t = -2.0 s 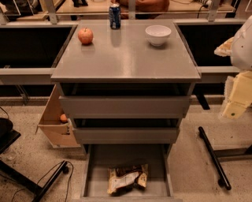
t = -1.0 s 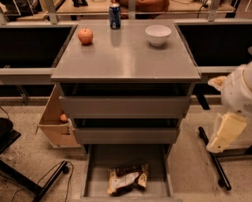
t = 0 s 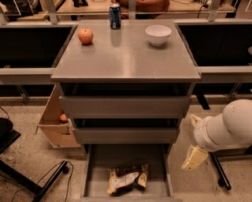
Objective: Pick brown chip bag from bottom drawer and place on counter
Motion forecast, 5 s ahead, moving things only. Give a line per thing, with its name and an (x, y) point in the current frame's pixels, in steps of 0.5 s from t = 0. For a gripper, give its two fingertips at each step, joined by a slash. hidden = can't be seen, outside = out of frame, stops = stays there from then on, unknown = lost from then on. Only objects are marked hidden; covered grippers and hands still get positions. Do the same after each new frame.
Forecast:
white gripper with yellow fingers: (186, 168)/(191, 116) (180, 172)/(184, 122) (171, 176)/(176, 129) (162, 180)/(167, 137) (153, 183)/(157, 145) (145, 185)/(148, 148) (140, 187)/(141, 152) (138, 187)/(138, 156) (135, 188)/(134, 164) (135, 184)/(135, 169) (135, 182)/(135, 172)

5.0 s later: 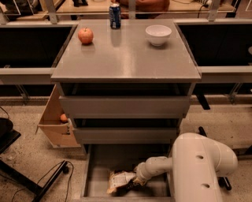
brown chip bag: (127, 181) (131, 177) (133, 180) (137, 175) (139, 159) (140, 142) (140, 135) (141, 109) (137, 80) (136, 52) (137, 40)
white gripper with yellow fingers: (135, 182)/(135, 172) (142, 180)/(142, 170) (145, 183)/(145, 173) (150, 179)/(150, 168) (153, 162)/(153, 151) (154, 143)/(154, 133) (152, 135)/(152, 125) (154, 108)/(153, 98) (149, 78)/(150, 69) (147, 51)/(148, 42) (148, 39)/(149, 32)

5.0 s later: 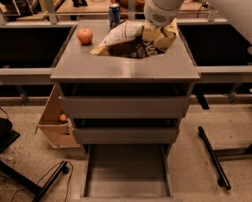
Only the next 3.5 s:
brown chip bag: (137, 40) (146, 39) (149, 39) (149, 49) (149, 58) (149, 60) stops
white gripper with yellow fingers: (148, 39)/(149, 32) (157, 41)/(157, 33) (159, 41)/(160, 34) (158, 46)/(160, 31) (157, 50)/(161, 28) (157, 49)/(165, 18) (158, 49)/(169, 9) (165, 32)/(176, 0)

